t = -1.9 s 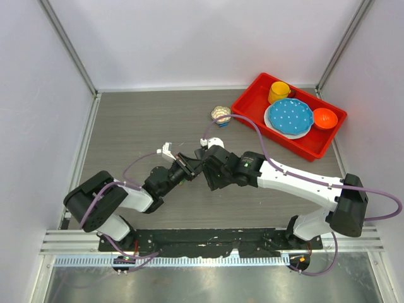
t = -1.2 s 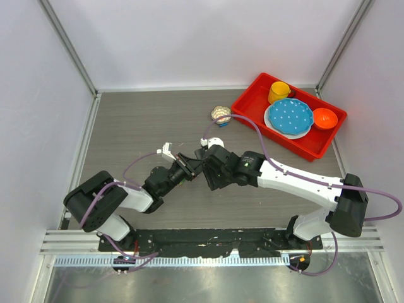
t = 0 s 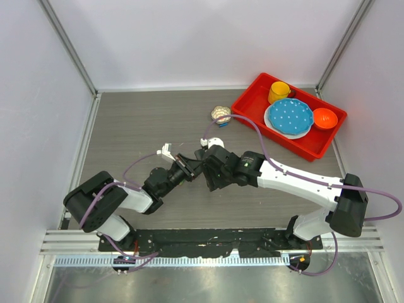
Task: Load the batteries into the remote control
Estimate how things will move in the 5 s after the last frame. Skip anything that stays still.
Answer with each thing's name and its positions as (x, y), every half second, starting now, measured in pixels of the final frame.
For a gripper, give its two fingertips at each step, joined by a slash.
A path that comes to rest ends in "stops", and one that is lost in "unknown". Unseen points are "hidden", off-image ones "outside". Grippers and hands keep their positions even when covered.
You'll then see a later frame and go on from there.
black remote control: (206, 169) (206, 170) (203, 172) (192, 170) (187, 170) (186, 171) (186, 171) (186, 171) (188, 172) (192, 170) (199, 166)
black battery cover: hidden (223, 198) (221, 199) (221, 199) (221, 199) (221, 199) (221, 200) (221, 201) (224, 202) (229, 197) (225, 187)
robot's left gripper: (209, 163)/(210, 162) (209, 165)/(210, 164) (204, 166)/(205, 165) (194, 164)/(194, 163) (188, 164)/(189, 163) (187, 164)/(187, 163) (187, 164)/(187, 163) (187, 164)/(188, 163) (188, 165)/(188, 164) (195, 160)/(195, 159) (206, 155)/(206, 154)
robot's right gripper: (209, 184)/(221, 179) (209, 184)/(221, 178) (223, 170)/(236, 168) (219, 191)/(234, 189) (215, 197)/(230, 195) (215, 198)/(228, 195) (214, 199)/(226, 196) (215, 201)/(227, 197) (216, 201)/(225, 198) (224, 187)/(233, 184) (222, 182)/(231, 177)

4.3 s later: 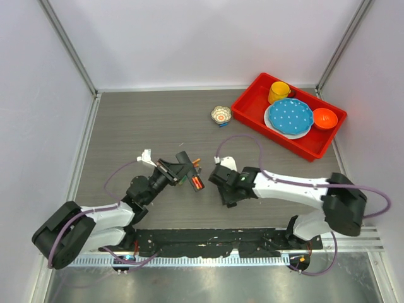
black remote control: (190, 171) (197, 167) (203, 163) (205, 163) stops
black battery cover: (230, 201) (226, 191) (223, 181) (220, 178) (217, 177) stops
robot's left gripper: (191, 164)/(192, 163) (204, 159)/(204, 157) (207, 155)/(207, 154) stops
robot's right gripper: (226, 199)/(235, 196) (223, 179)/(232, 174) (218, 180)/(227, 175) (215, 178)/(224, 173) (212, 177)/(220, 172) stops

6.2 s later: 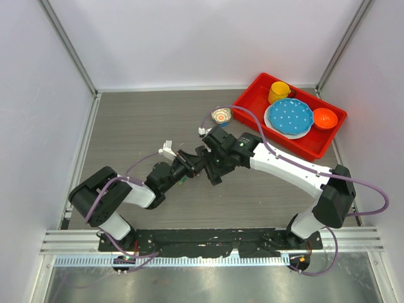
black remote control: (208, 165) (209, 166) (210, 167) (211, 168) (212, 169) (213, 169) (214, 168) (212, 161) (192, 147) (169, 141) (159, 143)
robot's left gripper: (210, 159)/(211, 157) (211, 161)/(212, 159) (212, 161)/(213, 160) (213, 162)/(214, 161) (214, 163)/(215, 162) (215, 163)/(216, 162) (215, 164)/(216, 163) (219, 157)/(219, 156) (204, 151)/(206, 150) (157, 136)/(160, 135) (157, 141)/(159, 142)
robot's right gripper: (210, 177)/(219, 173) (211, 178)/(220, 174) (212, 178)/(221, 175) (213, 179)/(222, 175) (215, 180)/(223, 176) (215, 179)/(224, 175) (215, 180)/(224, 176) (213, 176)/(226, 170) (223, 160)/(237, 155) (223, 165)/(236, 162) (225, 166)/(239, 163)

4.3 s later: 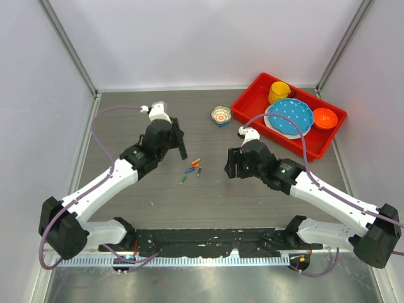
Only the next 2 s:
black remote control: (180, 139) (157, 143) (160, 145) (161, 148) hidden
robot's left gripper: (178, 133)/(181, 133) (156, 137)/(159, 138) (154, 143)/(161, 146) (151, 138)/(170, 144) (157, 153)/(179, 149)
robot's right gripper: (226, 168)/(240, 165) (223, 167)/(237, 164) (228, 166)/(242, 163) (233, 170)/(247, 167) (228, 172)/(248, 169)

